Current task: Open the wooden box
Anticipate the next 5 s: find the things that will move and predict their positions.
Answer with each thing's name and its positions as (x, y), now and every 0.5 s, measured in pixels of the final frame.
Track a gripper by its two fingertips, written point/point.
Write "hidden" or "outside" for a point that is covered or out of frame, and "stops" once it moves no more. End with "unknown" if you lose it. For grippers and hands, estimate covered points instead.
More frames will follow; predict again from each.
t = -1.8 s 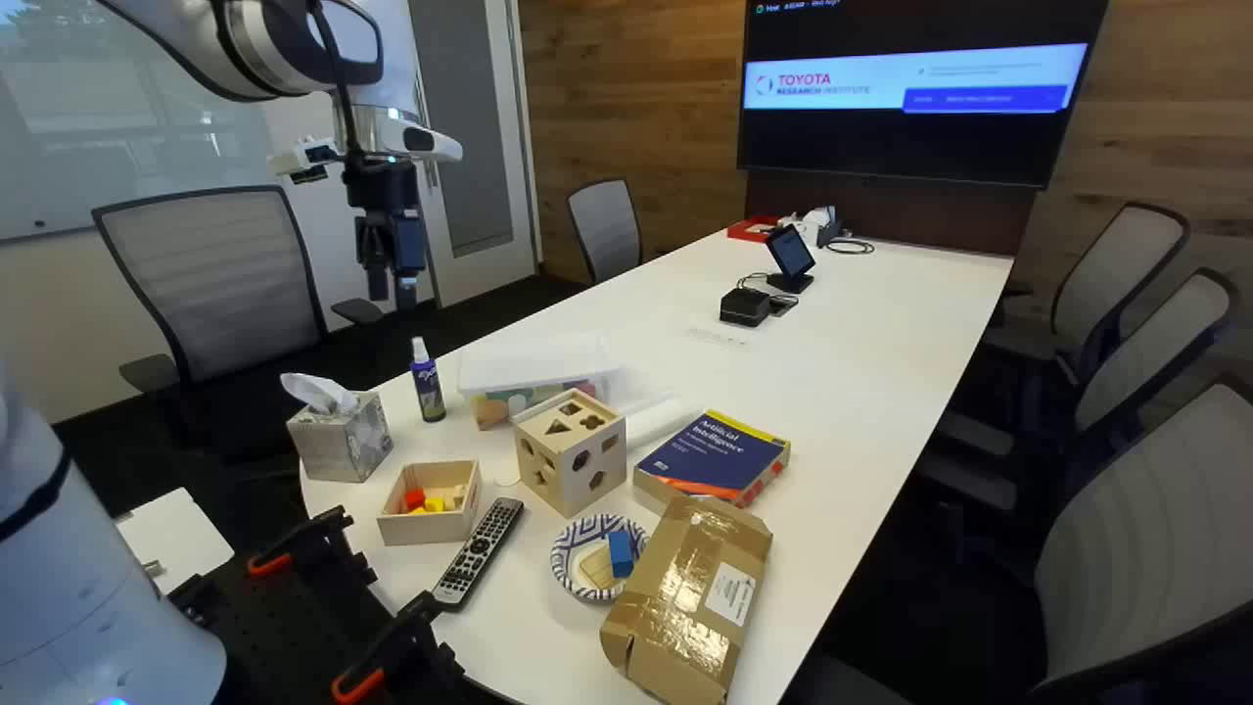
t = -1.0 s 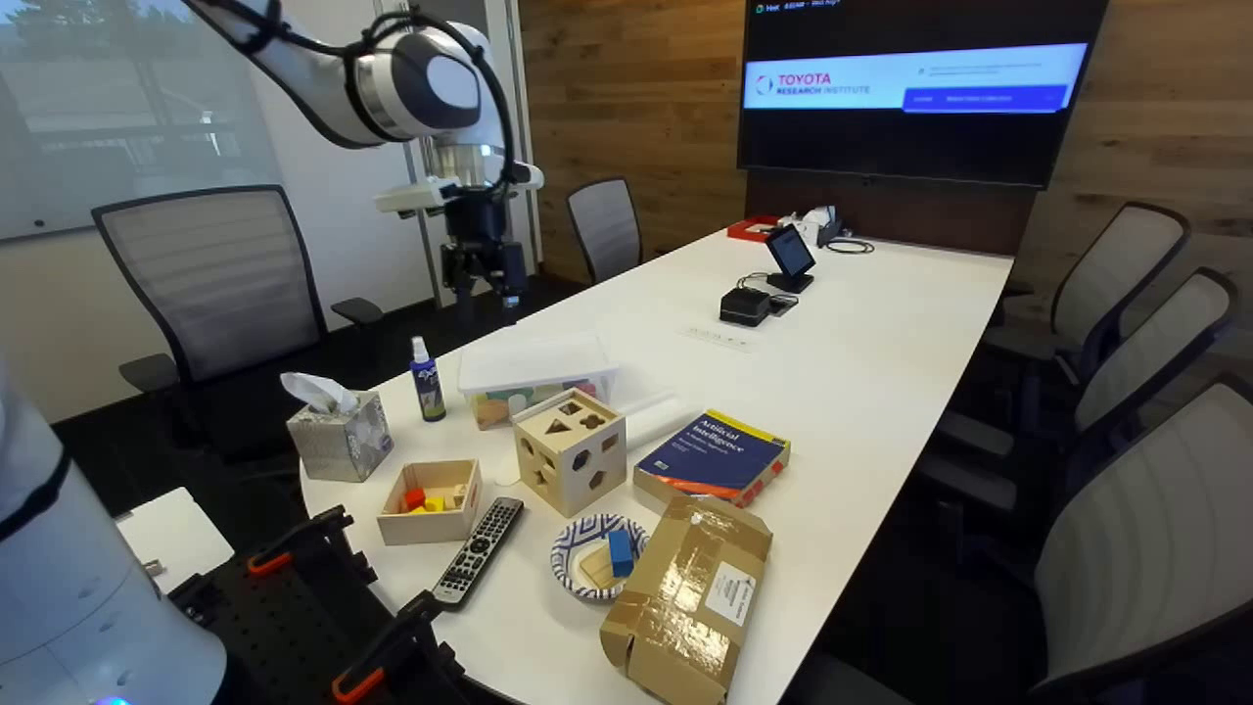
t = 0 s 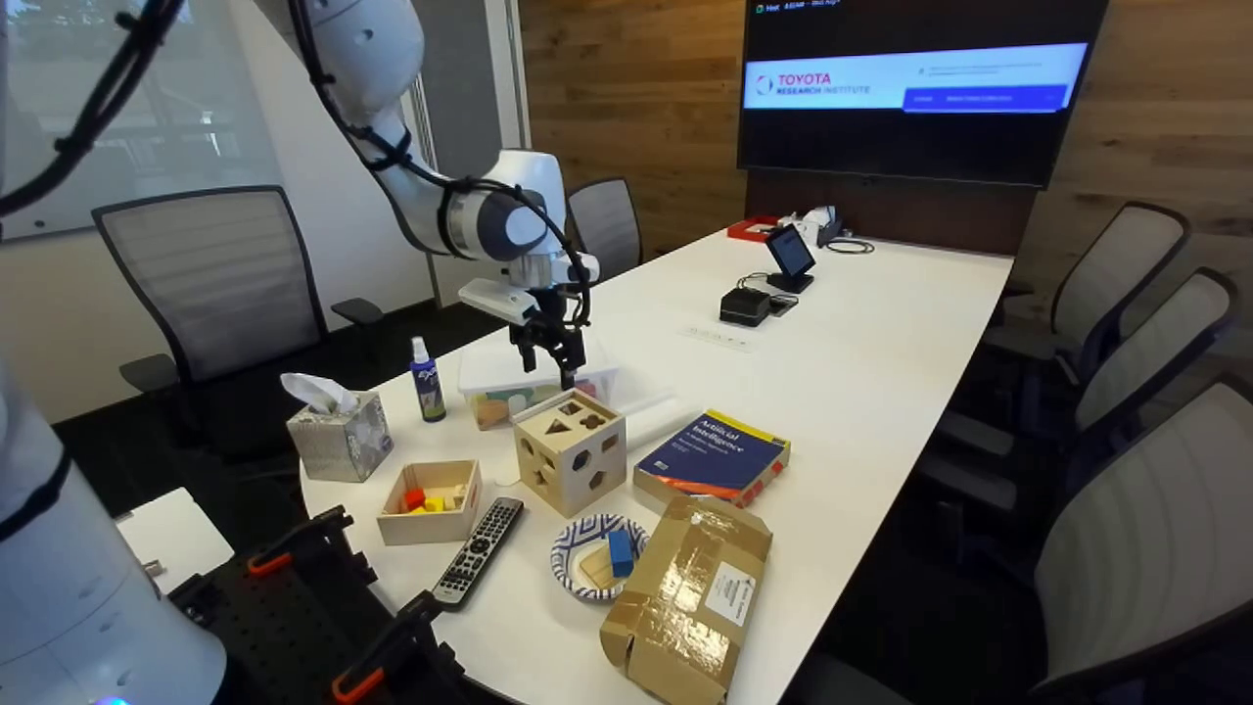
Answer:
wooden shape sorter box: (570, 450) (570, 450) (569, 451) (568, 453) (565, 455) (559, 461) (543, 470) (521, 479) (500, 490) (486, 497) (476, 504)
small wooden tray with colored blocks: (429, 501) (429, 501) (429, 501) (429, 501) (429, 501) (429, 501) (426, 501) (412, 504) (394, 508) (386, 509) (383, 509)
black remote control: (478, 552) (478, 552) (478, 552) (478, 552) (478, 552) (477, 553) (466, 561) (452, 570) (439, 577) (433, 581) (427, 586)
gripper: (567, 386)/(531, 370) (592, 393)/(559, 375) (598, 409)/(567, 389) (594, 417)/(564, 395) (582, 424)/(554, 401) (574, 436)/(548, 410) (560, 445)/(535, 418) (532, 452)/(510, 424) (506, 464)/(486, 433) (492, 473)/(470, 441) (480, 480)/(456, 447)

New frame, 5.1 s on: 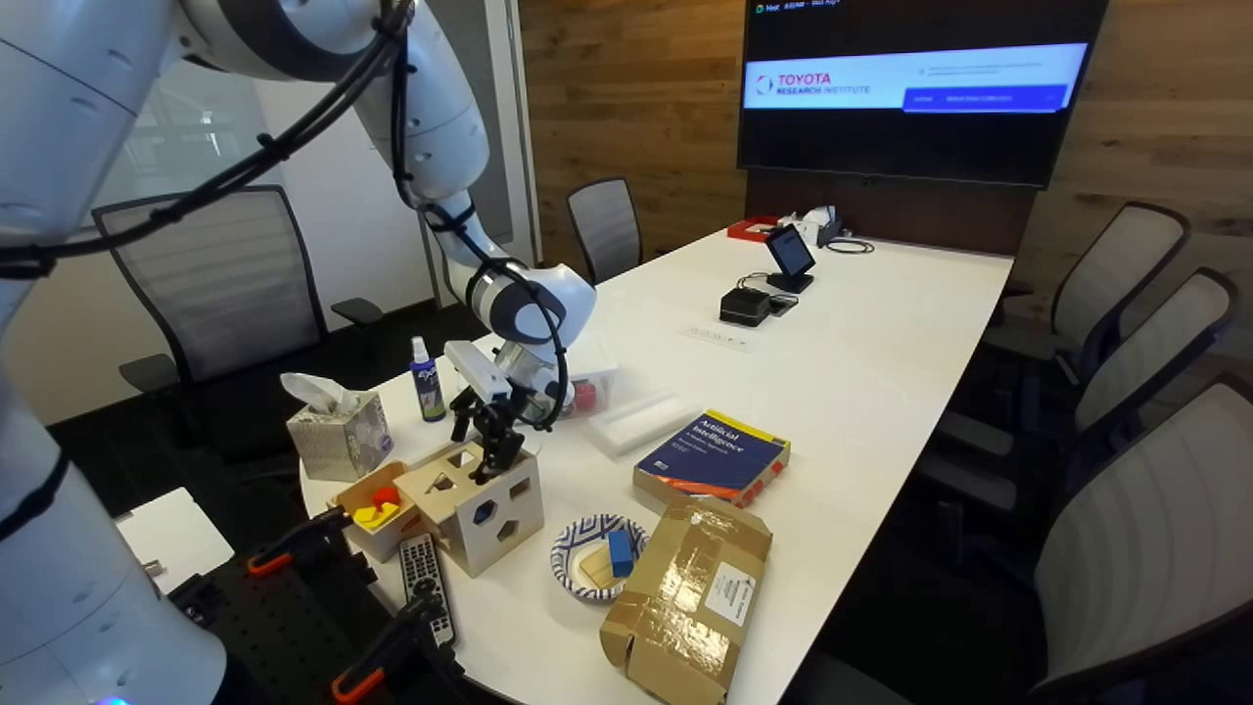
wooden shape sorter box: (474, 505) (466, 508) (459, 510) (466, 508) (487, 495) (496, 487) (495, 480) (494, 481) (487, 487) (476, 494) (473, 495)
gripper: (477, 482)/(452, 448) (468, 484)/(442, 449) (460, 486)/(433, 450) (469, 484)/(445, 449) (491, 472)/(467, 439) (501, 459)/(477, 429) (499, 454)/(473, 430) (502, 457)/(474, 436) (498, 465)/(469, 443) (482, 476)/(451, 451) (478, 476)/(445, 446)

